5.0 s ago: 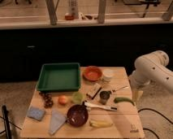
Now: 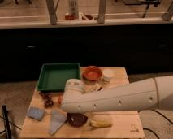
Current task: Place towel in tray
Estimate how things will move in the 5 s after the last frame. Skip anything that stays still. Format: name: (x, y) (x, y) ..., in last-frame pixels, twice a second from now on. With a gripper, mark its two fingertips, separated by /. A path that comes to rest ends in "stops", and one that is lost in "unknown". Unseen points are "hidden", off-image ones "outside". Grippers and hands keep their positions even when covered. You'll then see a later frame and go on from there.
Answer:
robot's right gripper: (91, 117)/(76, 101) (85, 119)/(69, 105) (83, 119)/(66, 106) (80, 120)/(63, 108) (78, 120)/(60, 109) (76, 119)/(58, 110) (74, 119)/(57, 110) (73, 120)/(55, 112) (72, 120)/(54, 112) (71, 121)/(52, 114) (70, 121)/(52, 114)

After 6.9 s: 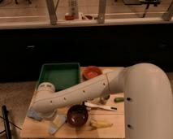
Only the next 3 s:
grey folded towel: (56, 121) (56, 121) (56, 121) (57, 122) (57, 122) (57, 121) (53, 117)
robot's right gripper: (57, 128)/(38, 118) (58, 131)/(42, 119) (61, 131)/(46, 119) (62, 129)/(50, 120) (58, 125)/(55, 123) (56, 123)/(55, 122) (52, 119)/(51, 118)

